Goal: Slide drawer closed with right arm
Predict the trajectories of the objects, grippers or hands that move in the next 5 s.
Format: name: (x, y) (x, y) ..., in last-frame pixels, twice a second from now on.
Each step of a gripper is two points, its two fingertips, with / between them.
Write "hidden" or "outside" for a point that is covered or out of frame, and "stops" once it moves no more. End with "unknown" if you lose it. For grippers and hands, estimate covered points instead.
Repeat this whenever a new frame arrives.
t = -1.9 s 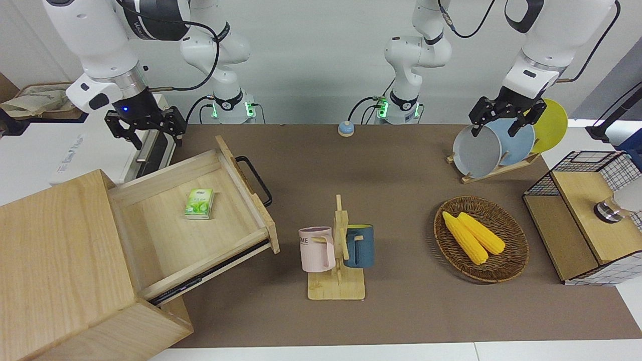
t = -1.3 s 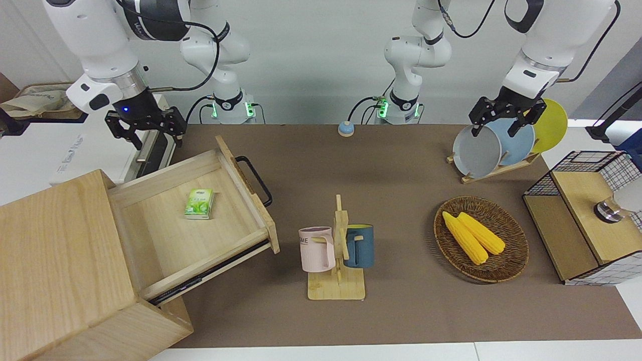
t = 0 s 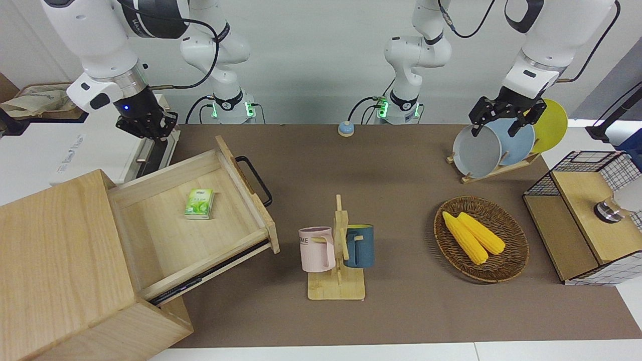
wooden drawer with black handle: (192, 220) (192, 220) (192, 220) (192, 220) (192, 220) (192, 220) (192, 220) (192, 220) (192, 220) (180, 225) (169, 230)
small green box: (200, 204) (200, 204) (200, 204) (200, 204) (200, 204) (200, 204) (200, 204) (200, 204) (200, 204) (187, 209) (174, 214)
left gripper: (159, 144)/(164, 143) (162, 130)/(167, 130) (204, 117)/(209, 117) (256, 117)/(260, 117) (283, 140)/(286, 140) (289, 154)/(291, 154) (292, 168)/(294, 167) (284, 183)/(285, 181) (282, 185)/(283, 183) (266, 194)/(267, 192) (250, 203)/(251, 201)

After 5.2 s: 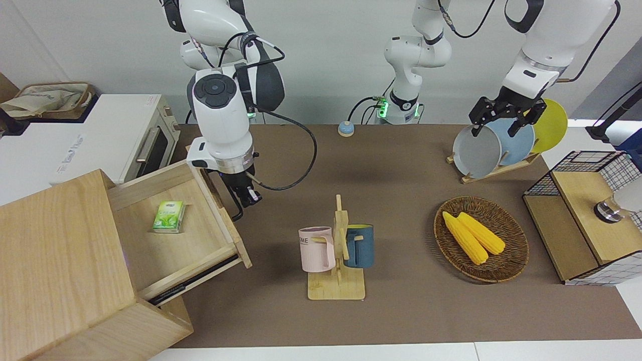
wooden drawer with black handle: (164, 233) (137, 247) (117, 258) (103, 265) (94, 270) (88, 273) stops
small green box: (169, 217) (139, 230) hidden hidden hidden hidden hidden hidden hidden hidden hidden
left gripper: (244, 207)/(245, 205) (214, 216)/(215, 214) (192, 221)/(193, 219) (176, 223)/(177, 221) (167, 224)/(168, 222) (160, 225)/(162, 223) (164, 220)/(165, 218) (176, 202)/(178, 200) (189, 184)/(192, 183) (189, 169)/(193, 168) (175, 157)/(180, 156)

